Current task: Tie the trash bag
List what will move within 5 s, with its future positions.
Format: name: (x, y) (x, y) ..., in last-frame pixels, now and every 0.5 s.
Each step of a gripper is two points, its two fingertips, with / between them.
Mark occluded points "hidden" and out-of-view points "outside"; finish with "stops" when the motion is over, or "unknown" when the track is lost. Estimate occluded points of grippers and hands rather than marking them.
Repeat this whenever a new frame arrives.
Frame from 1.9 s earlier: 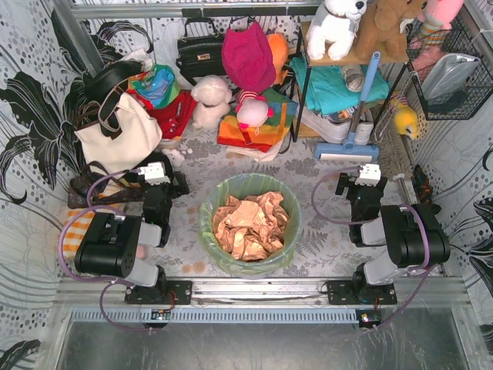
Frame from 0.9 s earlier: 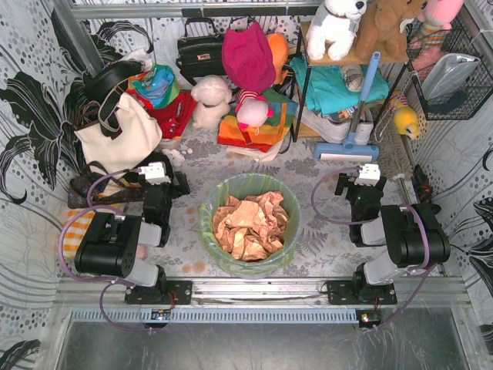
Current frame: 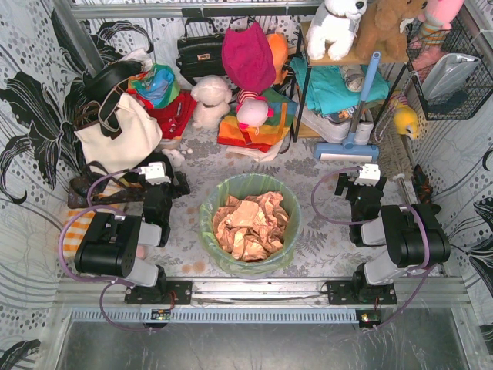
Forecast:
green trash bag with crumpled paper: (250, 224) (250, 224) (250, 224) (250, 224) (250, 224) (250, 224) (250, 224) (251, 224) (251, 222) (252, 210) (252, 195)
blue plastic bin: (250, 227) (250, 227) (250, 227) (250, 227) (250, 227) (250, 227) (250, 227) (251, 227) (252, 224) (252, 213) (253, 198)
robot's left gripper: (157, 174)/(181, 172) (155, 172)/(180, 169) (141, 163)/(166, 153) (136, 169)/(162, 157) (152, 179)/(179, 170) (177, 199)/(202, 194) (188, 205)/(206, 203) (202, 217)/(214, 217) (209, 218)/(214, 218) (210, 205)/(213, 205) (209, 183)/(212, 183)
robot's right gripper: (344, 176)/(370, 178) (345, 176)/(371, 178) (355, 148)/(383, 154) (339, 151)/(364, 158) (328, 160)/(346, 169) (301, 186)/(317, 191) (286, 202)/(300, 205) (292, 211)/(299, 212) (295, 214)/(297, 214) (294, 204)/(295, 204) (292, 182)/(293, 182)

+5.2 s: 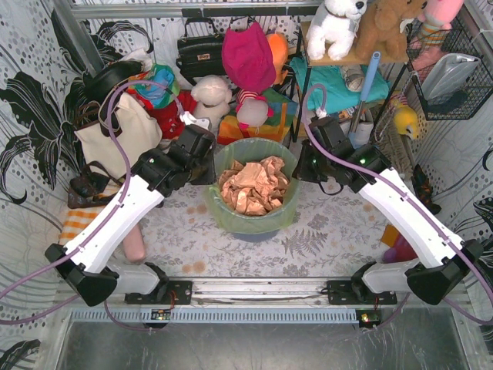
robot's left gripper: (212, 177)/(216, 177) (199, 170)/(220, 169) (173, 204)/(193, 197) (200, 231)/(216, 225) (207, 231)/(219, 226) (214, 222)/(223, 220) (219, 221)/(225, 219) (222, 221)/(223, 221) (219, 218)/(220, 218) (217, 221)/(218, 220) (215, 222)/(215, 222)
robot's right gripper: (294, 174)/(295, 174) (301, 151)/(320, 155) (321, 169)/(338, 175) (307, 188)/(322, 192) (308, 190)/(321, 193) (308, 191)/(319, 193) (306, 193)/(316, 195) (303, 198)/(312, 200) (292, 205)/(300, 209) (287, 211)/(289, 212) (300, 211)/(302, 212)

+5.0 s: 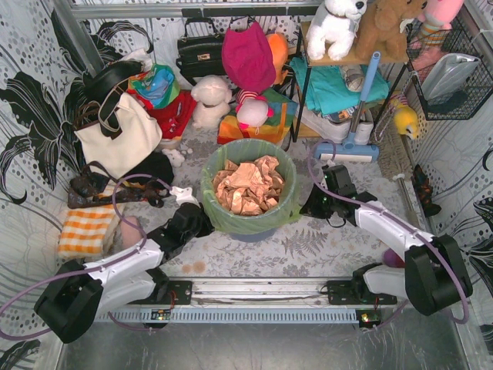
robot's left gripper: (215, 222)/(215, 222) (214, 223)/(215, 223) (214, 222)/(215, 222) (210, 221)/(210, 221) (204, 212)/(204, 212) (197, 196)/(197, 196) (200, 194)/(200, 194) (207, 210)/(207, 210) (208, 209)/(208, 209) (208, 209)/(208, 209) (204, 206)/(204, 206)
robot's right gripper: (301, 211)/(302, 212) (289, 209)/(296, 212) (287, 207)/(288, 207) (295, 205)/(295, 205) (298, 198)/(298, 198) (299, 185)/(299, 185) (300, 183)/(302, 186) (291, 197)/(299, 204) (284, 194)/(288, 199) (285, 199)/(285, 199) (295, 191)/(295, 191)

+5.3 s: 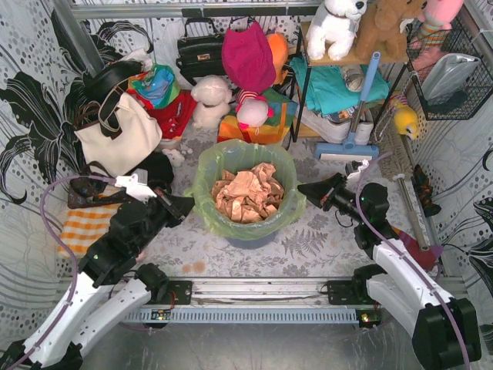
green trash bag with crumpled paper: (246, 190) (248, 188) (254, 183) (255, 181) (255, 180) (250, 180) (264, 180) (268, 180) (272, 184) (269, 187) (254, 191)
blue plastic bin: (249, 198) (249, 201) (257, 196) (257, 196) (254, 197) (247, 199) (266, 191) (270, 192) (273, 194) (270, 198) (256, 207)
robot's left gripper: (196, 200)/(196, 200) (193, 191)/(193, 191) (202, 184)/(202, 184) (224, 179)/(224, 179) (241, 178)/(241, 178) (235, 173)/(235, 173) (221, 177)/(221, 177) (217, 184)/(217, 184) (218, 204)/(218, 204) (218, 200)/(218, 200) (209, 183)/(209, 183)
robot's right gripper: (297, 186)/(297, 186) (302, 169)/(302, 169) (299, 157)/(299, 157) (285, 171)/(285, 171) (272, 169)/(272, 169) (270, 163)/(270, 163) (291, 163)/(291, 163) (308, 174)/(308, 174) (319, 180)/(319, 180) (315, 174)/(315, 174) (314, 153)/(314, 153)

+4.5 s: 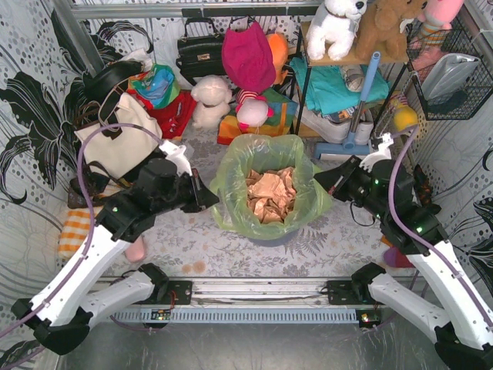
green trash bag with crumpled paper: (270, 187) (254, 191) (255, 193) (255, 193) (255, 193) (255, 195) (253, 198) (253, 197) stops
blue plastic bin: (270, 198) (256, 207) (256, 207) (255, 207) (254, 207) (256, 207) (257, 214) stops
robot's left gripper: (219, 200)/(219, 200) (209, 183)/(209, 183) (213, 195)/(213, 195) (213, 195)/(213, 195) (212, 199)/(212, 199) (216, 206)/(216, 206) (238, 192)/(238, 192) (226, 167)/(226, 167) (208, 159)/(208, 159) (227, 155)/(227, 155) (223, 208)/(223, 208)
robot's right gripper: (316, 175)/(316, 175) (314, 153)/(314, 153) (306, 177)/(317, 180) (307, 198)/(308, 198) (314, 206)/(314, 206) (303, 190)/(303, 190) (279, 167)/(279, 167) (271, 155)/(271, 155) (257, 138)/(257, 138) (254, 131)/(254, 131) (281, 171)/(281, 171)

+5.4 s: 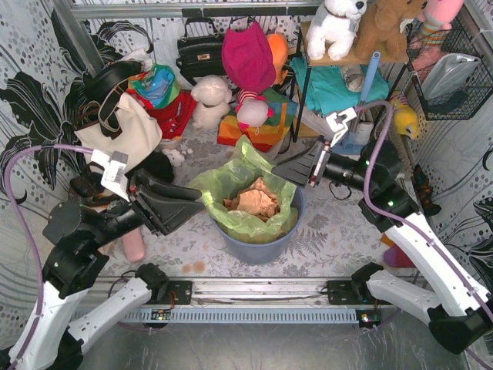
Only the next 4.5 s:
green trash bag with crumpled paper: (248, 194) (247, 196) (246, 196) (245, 197) (245, 197) (245, 197) (250, 193) (258, 172) (268, 152) (259, 145)
blue plastic bin: (257, 214) (257, 214) (257, 214) (257, 214) (257, 214) (257, 214) (257, 214) (262, 198) (271, 183) (258, 180)
robot's left gripper: (204, 193)/(208, 205) (211, 200)/(220, 205) (180, 226)/(190, 223) (199, 235)/(204, 228) (185, 240)/(194, 230) (210, 233)/(211, 229) (217, 184)/(218, 184) (233, 97)/(234, 97) (220, 76)/(220, 76) (213, 54)/(214, 54)
robot's right gripper: (272, 169)/(277, 164) (260, 162)/(267, 157) (252, 162)/(259, 158) (250, 162)/(256, 158) (250, 161)/(256, 158) (249, 161)/(253, 159) (249, 144)/(249, 144) (287, 88)/(287, 88) (293, 86)/(293, 86) (292, 85)/(292, 85)

